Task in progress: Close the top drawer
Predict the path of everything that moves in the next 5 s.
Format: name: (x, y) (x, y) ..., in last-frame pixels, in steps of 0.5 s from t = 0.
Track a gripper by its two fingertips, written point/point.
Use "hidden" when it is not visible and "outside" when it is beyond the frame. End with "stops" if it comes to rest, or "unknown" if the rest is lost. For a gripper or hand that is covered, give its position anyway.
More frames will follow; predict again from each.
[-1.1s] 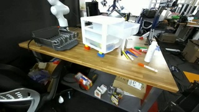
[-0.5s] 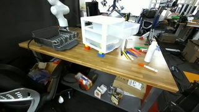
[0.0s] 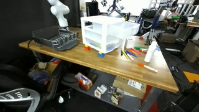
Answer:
translucent white plastic drawer: (121, 29) (121, 29) (121, 29) (121, 29) (121, 29) (121, 29) (121, 29) (121, 29) (120, 29) (117, 28) (114, 27)
black robot gripper: outside outside outside (162, 16)/(172, 24) (158, 22)/(166, 30) (152, 27)/(157, 32) (145, 31)/(148, 34) (140, 33)/(141, 34) (135, 31)/(136, 32) (133, 31)/(134, 32) (130, 32)/(131, 33)

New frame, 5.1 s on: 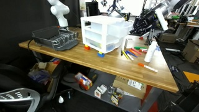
translucent white plastic drawer: (113, 27) (111, 27) (109, 26) (107, 26) (105, 25) stops
black robot gripper: (130, 32)/(131, 33) (127, 31)/(128, 32) (125, 31)/(126, 32) (122, 30)/(123, 31) (120, 30)/(121, 31) (118, 29)/(119, 30) (120, 28)/(121, 30) (128, 27)/(130, 28) (137, 29)/(139, 30) (147, 30)/(148, 31) (150, 31)/(151, 32)

